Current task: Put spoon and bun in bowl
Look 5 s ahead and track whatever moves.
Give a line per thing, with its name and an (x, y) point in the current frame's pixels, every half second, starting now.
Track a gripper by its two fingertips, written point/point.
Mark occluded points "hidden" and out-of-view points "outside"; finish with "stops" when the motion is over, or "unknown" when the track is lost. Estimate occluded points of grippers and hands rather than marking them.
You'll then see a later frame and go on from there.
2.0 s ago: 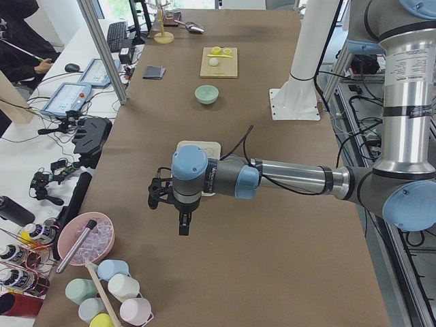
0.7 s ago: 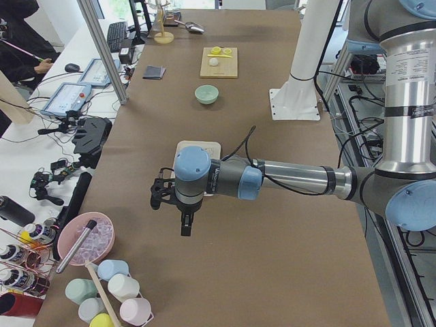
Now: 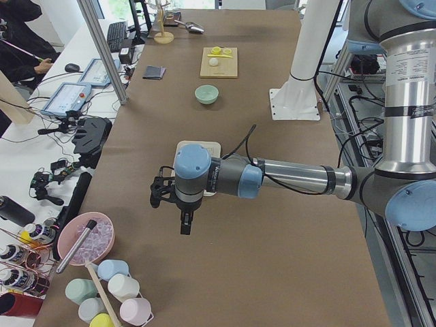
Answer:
robot's left gripper: (185, 229)/(188, 204) (182, 223)/(187, 199) (170, 191)/(182, 170) (174, 163)/(188, 147) (186, 151)/(197, 137) (194, 155)/(204, 143) (192, 159)/(203, 147) (193, 161)/(202, 150) (195, 161)/(202, 152) (197, 162)/(203, 154) (200, 161)/(203, 157)
robot's right gripper: (221, 5)/(221, 0) (220, 4)/outside (215, 2)/outside (216, 4)/(213, 1) (216, 5)/(213, 2) (216, 5)/(212, 2) (213, 9)/(210, 5) (209, 14)/(207, 10) (208, 17)/(206, 13) (208, 19)/(206, 15) (207, 21)/(205, 16)

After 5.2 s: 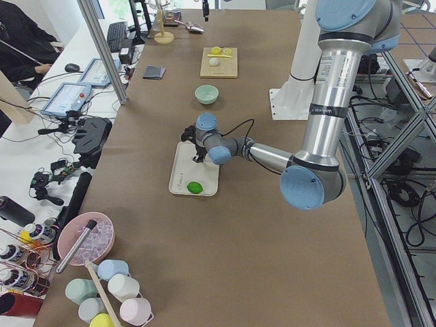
white spoon: (205, 162) (197, 130) (190, 99) (188, 89) (186, 82) (185, 80) (189, 81) (196, 84) (198, 88) (200, 92) (200, 93)
white bun: (213, 61) (213, 61) (213, 61) (213, 61) (213, 61) (212, 60) hidden hidden hidden (202, 56) (203, 65)
robot's left gripper: (201, 160)/(202, 159) (197, 142)/(198, 141) (188, 100)/(188, 99) (186, 88)/(187, 87) (185, 82)/(185, 81) (183, 80)/(184, 79) (185, 82)/(185, 81) (195, 85)/(195, 84) (202, 85)/(202, 84) (201, 89)/(204, 78) (188, 95)/(192, 81)
robot's right gripper: (207, 21)/(205, 17) (205, 24)/(204, 19) (204, 40)/(203, 34) (212, 57)/(211, 50) (214, 63)/(213, 56) (214, 61)/(213, 59) (208, 57)/(208, 56) (204, 56)/(204, 55) (203, 56)/(203, 55) (203, 56)/(203, 56) (200, 63)/(200, 62)

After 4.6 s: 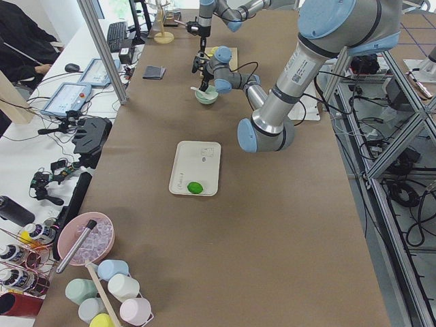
white bun: (202, 56) (203, 68) (204, 80) (204, 84) (207, 90) (211, 95) stops
robot's left gripper: (201, 89)/(203, 76) (182, 98)/(187, 85) (155, 122)/(163, 107) (149, 130)/(158, 114) (147, 133)/(155, 117) (147, 132)/(156, 116) (150, 135)/(159, 120) (153, 162)/(163, 145) (160, 204)/(169, 183) (174, 240)/(177, 214) (178, 245)/(180, 217)
robot's right gripper: (202, 57)/(202, 56) (200, 66)/(201, 65) (204, 80)/(204, 80) (204, 86)/(205, 84) (202, 87)/(204, 81) (199, 82)/(201, 75) (188, 56)/(188, 49) (184, 26)/(182, 18) (200, 7)/(199, 1) (210, 5)/outside (212, 2)/outside

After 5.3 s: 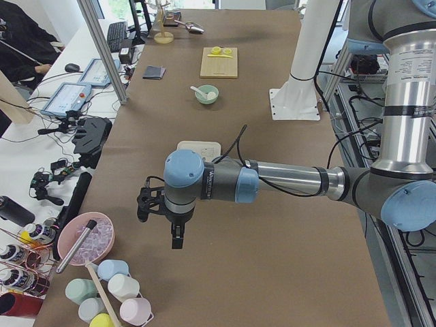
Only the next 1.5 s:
robot's left gripper: (177, 243)/(178, 216) (174, 237)/(176, 210) (173, 232)/(176, 205) (175, 231)/(179, 205)

